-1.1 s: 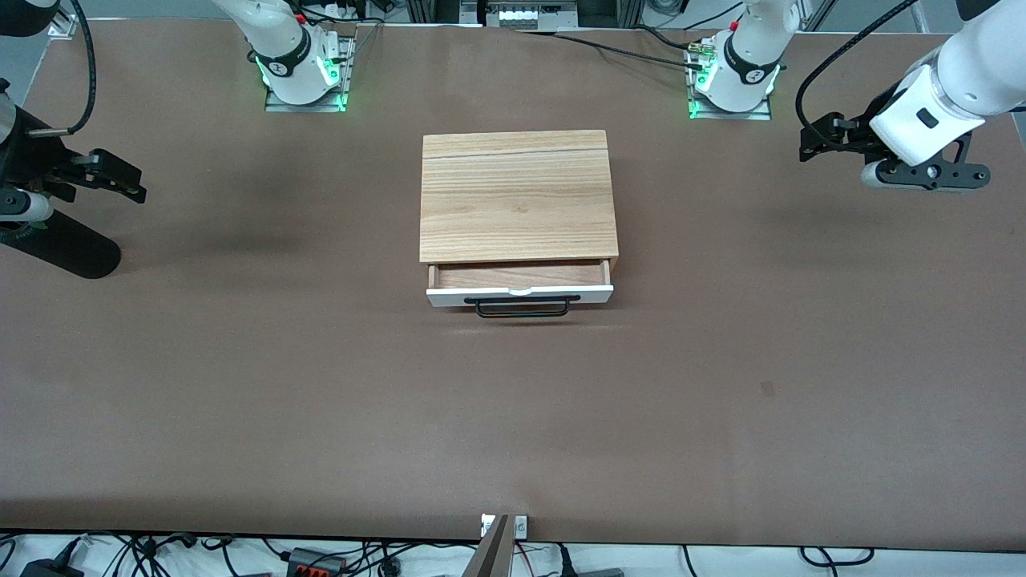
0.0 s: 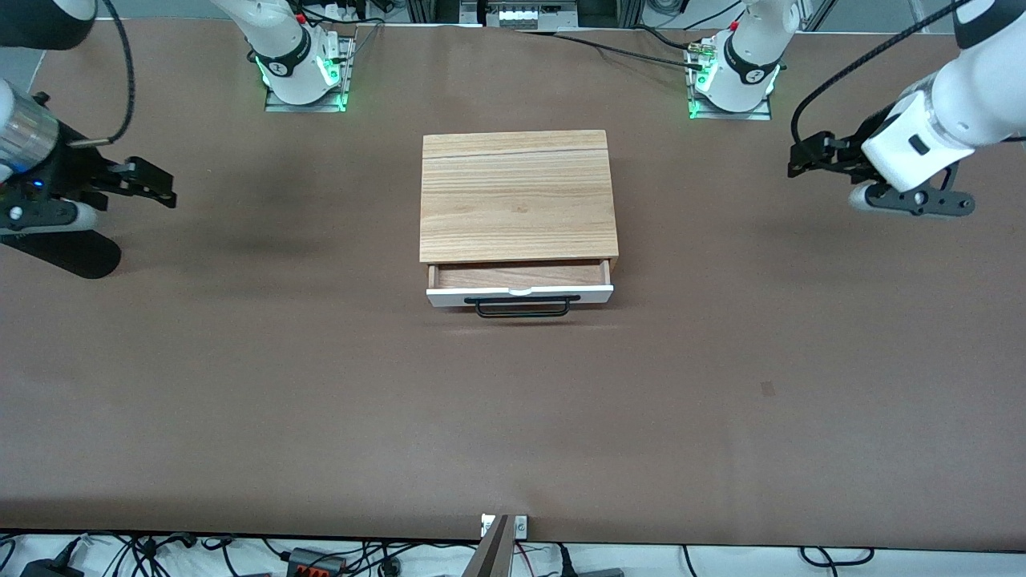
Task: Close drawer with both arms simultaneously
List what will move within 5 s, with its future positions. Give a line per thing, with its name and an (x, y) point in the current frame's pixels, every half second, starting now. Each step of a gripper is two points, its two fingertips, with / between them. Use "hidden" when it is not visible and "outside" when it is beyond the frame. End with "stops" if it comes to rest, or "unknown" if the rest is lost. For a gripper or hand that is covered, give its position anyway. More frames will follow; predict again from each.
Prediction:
robot's left gripper: (789, 173)/(847, 179) (696, 221)/(750, 226) (664, 258)/(713, 262) (633, 271)/(682, 276) (634, 276)/(683, 280) (626, 290)/(674, 294) (600, 307)/(646, 311) (592, 314)/(637, 317) (588, 307)/(633, 311) (590, 292)/(635, 296) (590, 276)/(634, 281)
robot's right gripper: (109, 205)/(172, 203) (180, 241)/(239, 233) (283, 323)/(338, 307) (312, 326)/(364, 312) (366, 336)/(413, 322) (408, 355)/(453, 342) (440, 341)/(483, 328) (435, 328)/(477, 316) (437, 319)/(478, 307) (440, 308)/(480, 297) (439, 291)/(478, 280)

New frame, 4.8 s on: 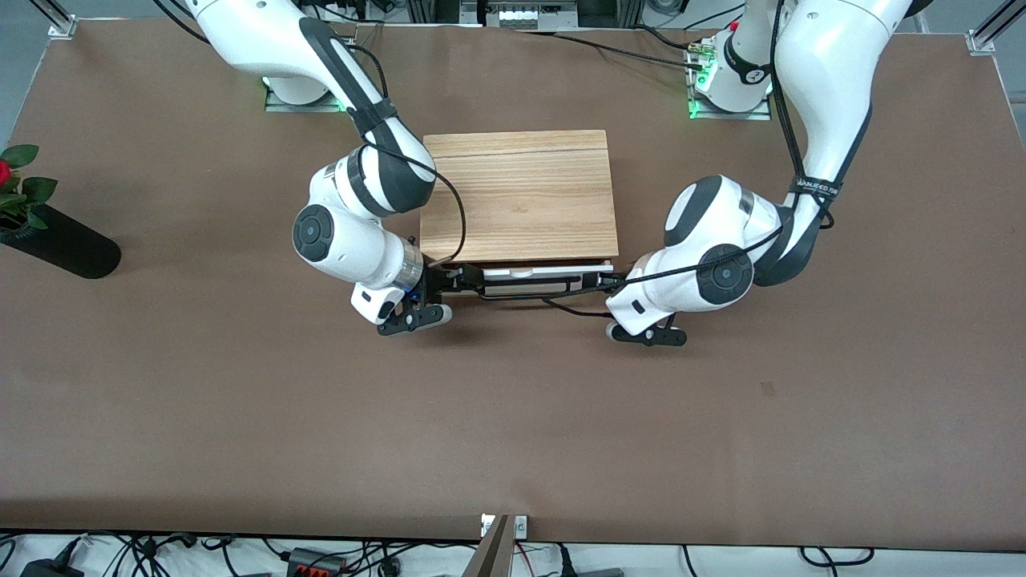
robot's left gripper: (589, 285)/(634, 289) (590, 270)/(634, 275) (590, 270)/(634, 275) (598, 281)/(643, 285) (629, 297)/(675, 297) (692, 286)/(741, 281) (753, 247)/(807, 246) (823, 191)/(884, 187) (810, 177)/(871, 177) (803, 154)/(864, 157) (818, 156)/(877, 160)
robot's right gripper: (440, 301)/(480, 290) (439, 287)/(478, 276) (436, 282)/(475, 272) (416, 280)/(458, 268) (347, 288)/(396, 274) (271, 278)/(329, 264) (223, 261)/(283, 252) (118, 248)/(180, 246) (110, 230)/(174, 229) (84, 196)/(145, 197) (75, 168)/(137, 170)

